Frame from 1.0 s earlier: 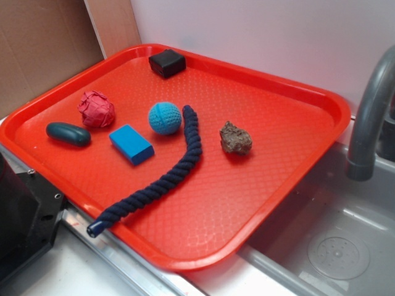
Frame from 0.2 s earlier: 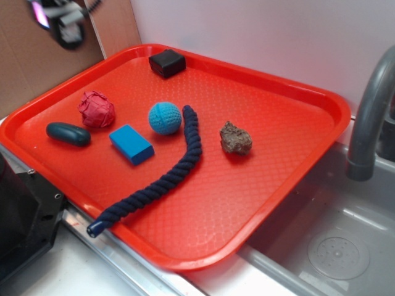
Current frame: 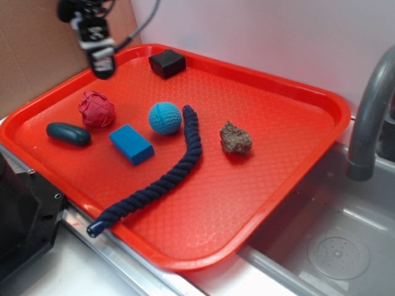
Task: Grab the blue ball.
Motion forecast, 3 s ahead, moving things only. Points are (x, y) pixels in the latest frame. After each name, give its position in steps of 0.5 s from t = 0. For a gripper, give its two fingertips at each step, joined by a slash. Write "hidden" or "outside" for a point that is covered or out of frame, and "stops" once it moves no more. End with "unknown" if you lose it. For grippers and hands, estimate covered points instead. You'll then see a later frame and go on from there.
blue crocheted ball: (165, 118) (165, 118) (165, 118) (167, 117) (167, 115) (130, 82) (65, 33)
black robot gripper: (105, 76)/(101, 57) (116, 82)/(113, 60) (125, 96)/(122, 72) (155, 139)/(153, 108) (167, 136)/(165, 114) (134, 99)/(126, 82) (75, 43)/(58, 34)

